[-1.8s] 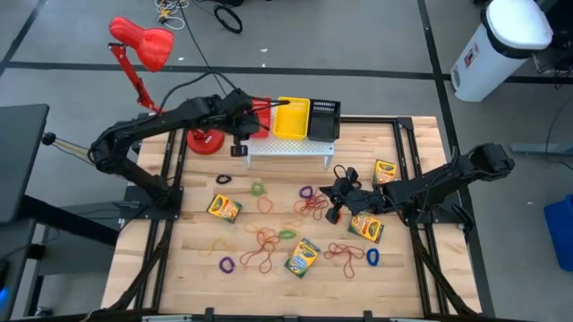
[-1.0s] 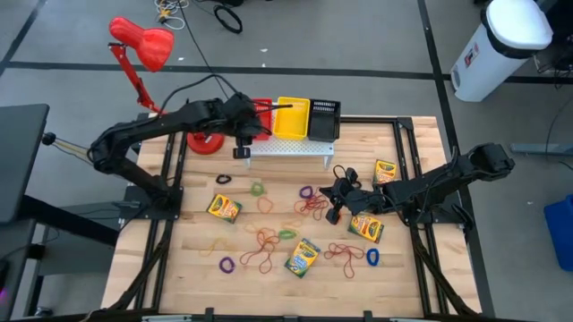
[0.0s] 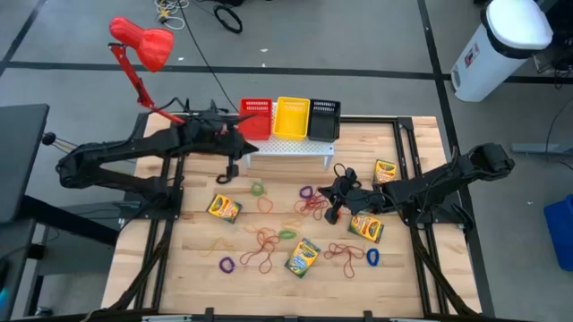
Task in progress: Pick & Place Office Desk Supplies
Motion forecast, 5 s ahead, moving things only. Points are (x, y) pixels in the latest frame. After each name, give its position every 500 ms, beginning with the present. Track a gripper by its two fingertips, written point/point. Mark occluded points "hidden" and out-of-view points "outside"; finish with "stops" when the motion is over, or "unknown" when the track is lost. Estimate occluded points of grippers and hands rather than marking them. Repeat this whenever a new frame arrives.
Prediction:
robot's left gripper: (258, 148)/(258, 149) (280, 138)/(280, 143) (286, 128)/(285, 137) (286, 132)/(285, 135) (285, 131)/(284, 132) (285, 129)/(285, 134) (283, 126)/(283, 134) (285, 129)/(284, 135) stops

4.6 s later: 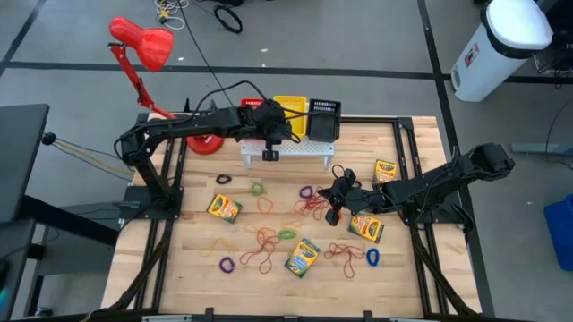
robot's left gripper: (285, 133)/(285, 135) (285, 132)/(285, 138) (285, 138)/(285, 142) (281, 168)/(281, 169) (274, 171)/(274, 172) (274, 171)/(274, 172) (274, 171)/(274, 172) (274, 171)/(274, 172) (274, 172)/(274, 172) (275, 189)/(275, 189) (272, 196)/(273, 199)
robot's right gripper: (318, 192)/(318, 192) (317, 193)/(318, 192) (318, 188)/(318, 187) (350, 131)/(350, 131) (344, 114)/(345, 114) (341, 111)/(341, 111) (337, 109)/(337, 109) (336, 107)/(336, 107) (346, 112)/(346, 112) (332, 166)/(332, 166) (334, 180)/(334, 180)

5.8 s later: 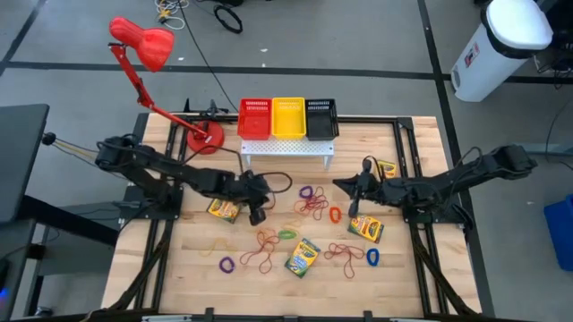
orange rubber band: (265, 205) (265, 205) (265, 205) (265, 205) (266, 205) (267, 205) (271, 205) (278, 208) (282, 210) stops
robot's left gripper: (268, 198)/(268, 200) (261, 192)/(263, 199) (258, 194)/(259, 200) (261, 197)/(261, 197) (270, 200)/(270, 201) (273, 197)/(274, 202) (273, 196)/(274, 205) (272, 198)/(272, 206) (272, 203)/(272, 204) (277, 198)/(277, 199) (287, 165)/(287, 166)

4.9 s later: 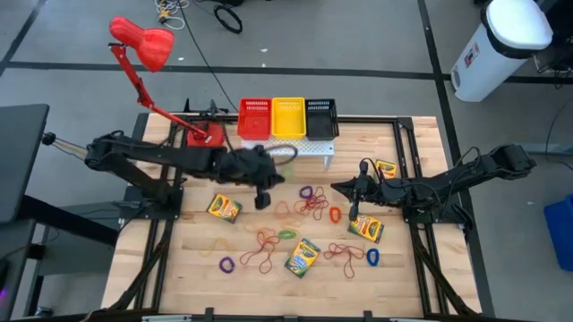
green hair tie: (286, 172) (294, 135) (294, 118) (289, 124) stops
robot's left gripper: (284, 174)/(284, 175) (292, 139)/(292, 140) (293, 125)/(293, 125) (292, 120)/(293, 121) (290, 119)/(292, 124) (302, 158)/(302, 158) (305, 204)/(305, 204) (286, 208)/(286, 209) (280, 220)/(281, 226) (280, 215)/(281, 221) (278, 218)/(278, 220)

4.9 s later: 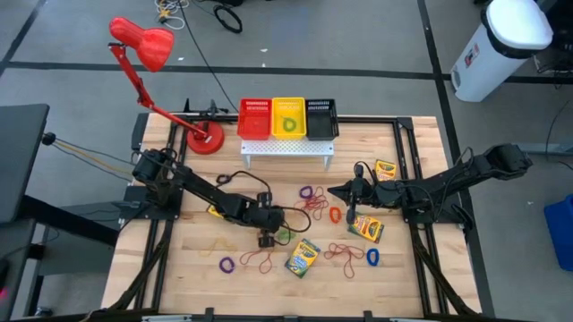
orange rubber band: (283, 210) (282, 212) (281, 213) (272, 205) (260, 153) (253, 116) stops
robot's left gripper: (278, 217)/(278, 221) (280, 212)/(280, 214) (278, 213)/(278, 217) (278, 201)/(278, 201) (262, 136)/(262, 137) (256, 111)/(256, 111) (259, 115)/(260, 116) (257, 114)/(260, 119) (279, 176)/(279, 176) (276, 198)/(276, 198) (278, 199)/(278, 200)
robot's right gripper: (328, 190)/(328, 190) (328, 190)/(328, 190) (328, 190)/(328, 190) (328, 190)/(328, 190) (327, 190)/(328, 190) (327, 189)/(327, 189) (327, 190)/(327, 189) (327, 190)/(327, 189) (327, 190)/(327, 189) (337, 176)/(338, 176) (384, 168)/(384, 168)

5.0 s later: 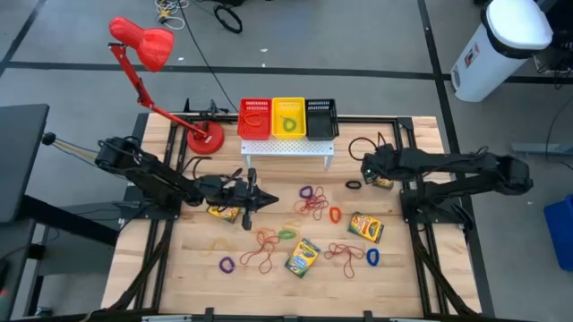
yellow crayon box: (385, 174) (384, 174) (374, 173) (372, 173) (372, 173) (372, 173) (375, 173) (379, 174) (376, 174) (367, 175) (353, 180)
robot's left gripper: (278, 199)/(278, 200) (279, 199)/(278, 200) (279, 199)/(278, 200) (279, 200)/(279, 200) (278, 204)/(278, 205) (278, 205)/(278, 206) (278, 205)/(278, 206) (278, 205)/(278, 206) (278, 205)/(278, 206) (278, 197)/(278, 198) (278, 187)/(278, 193)
robot's right gripper: (384, 168)/(384, 168) (385, 174)/(386, 174) (371, 166)/(372, 166) (372, 168)/(381, 166) (359, 166)/(378, 167) (360, 168)/(381, 169) (360, 170)/(381, 171) (360, 173)/(381, 174) (362, 179)/(376, 178) (365, 175)/(371, 174) (347, 177)/(351, 175)

